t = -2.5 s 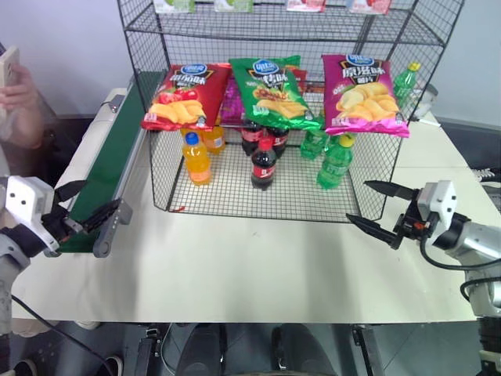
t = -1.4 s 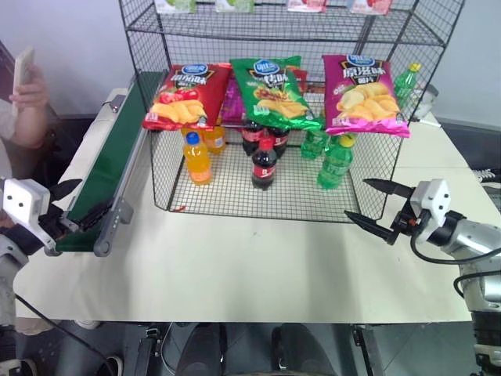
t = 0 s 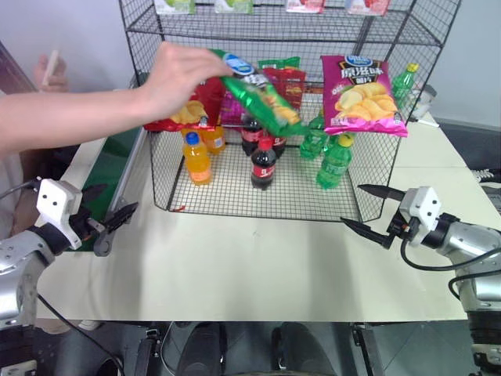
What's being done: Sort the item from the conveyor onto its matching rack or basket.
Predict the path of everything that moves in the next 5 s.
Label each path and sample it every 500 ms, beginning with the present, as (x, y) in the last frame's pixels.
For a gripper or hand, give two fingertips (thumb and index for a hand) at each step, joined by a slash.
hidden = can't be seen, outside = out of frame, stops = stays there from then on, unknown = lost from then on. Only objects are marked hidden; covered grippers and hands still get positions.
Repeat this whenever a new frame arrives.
green chip bag: (260, 94) (41, 117) (106, 35) (125, 57) (132, 91) (129, 114) (121, 129) (113, 148) (104, 168) (99, 177) (93, 187)
white smartphone: (49, 74) hidden (21, 43) (22, 41) (23, 53) (20, 65) (14, 71) (16, 73) stops
left gripper: (107, 185)/(139, 203) (119, 190)/(146, 208) (121, 186)/(146, 207) (114, 192)/(141, 212) (109, 201)/(136, 221) (85, 199)/(117, 222) (45, 180)/(84, 210) (42, 187)/(76, 217) (38, 193)/(68, 222) (54, 198)/(72, 221) (69, 203)/(75, 219)
right gripper: (358, 186)/(340, 218) (353, 184)/(336, 216) (348, 184)/(332, 217) (344, 183)/(328, 217) (339, 181)/(325, 215) (322, 188)/(312, 224) (284, 207)/(283, 247) (279, 204)/(276, 244) (275, 202)/(271, 242) (276, 200)/(272, 240) (278, 197)/(273, 237)
hand on the left: (43, 58)/(60, 63) outside (13, 35)/(20, 35) (16, 33)/(25, 38) (16, 40)/(22, 53) (12, 49)/(18, 67) (5, 60)/(10, 76) stops
hand on the right: (233, 73)/(224, 60) (11, 67)/(39, 47) (75, 8)/(84, 2) (77, 77)/(82, 68) (42, 141)/(48, 131) (30, 200)/(38, 192) (28, 215)/(40, 209) (29, 213)/(42, 206) (29, 211)/(44, 203) stops

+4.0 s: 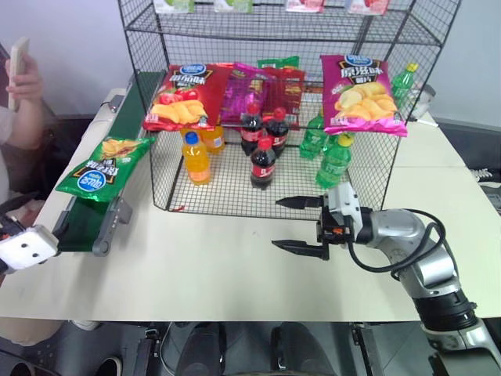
green chip bag: (104, 168) (99, 177) (93, 187) (92, 188) (149, 214) (187, 216) (208, 215) (218, 216) (223, 220) (224, 223) (244, 172)
left gripper: (38, 193)/(68, 222) (54, 198)/(72, 221) (69, 203)/(75, 219) (69, 201)/(77, 211) (129, 223)/(139, 229) (162, 225)/(175, 231) (179, 222)/(192, 227) (187, 220)/(200, 224) (185, 215)/(200, 225) (178, 208)/(198, 227) (158, 189)/(177, 208)
right gripper: (275, 202)/(271, 242) (276, 200)/(272, 240) (278, 197)/(273, 237) (279, 194)/(274, 233) (275, 203)/(274, 238) (268, 198)/(275, 226) (274, 203)/(284, 235) (266, 208)/(272, 237) (260, 218)/(262, 232) (259, 226)/(260, 232) (275, 182)/(276, 183)

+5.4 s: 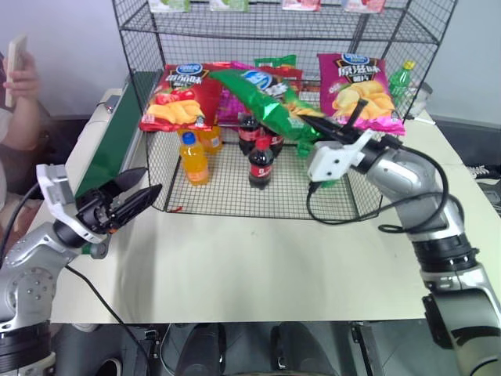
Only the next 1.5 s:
green chip bag: (270, 104) (287, 94) (278, 86) (275, 93)
left gripper: (147, 168)/(162, 185) (157, 179)/(174, 197) (157, 184)/(174, 201) (161, 193)/(177, 211)
right gripper: (296, 121)/(298, 116) (297, 110)/(299, 105) (280, 103)/(287, 91) (250, 153)/(261, 124)

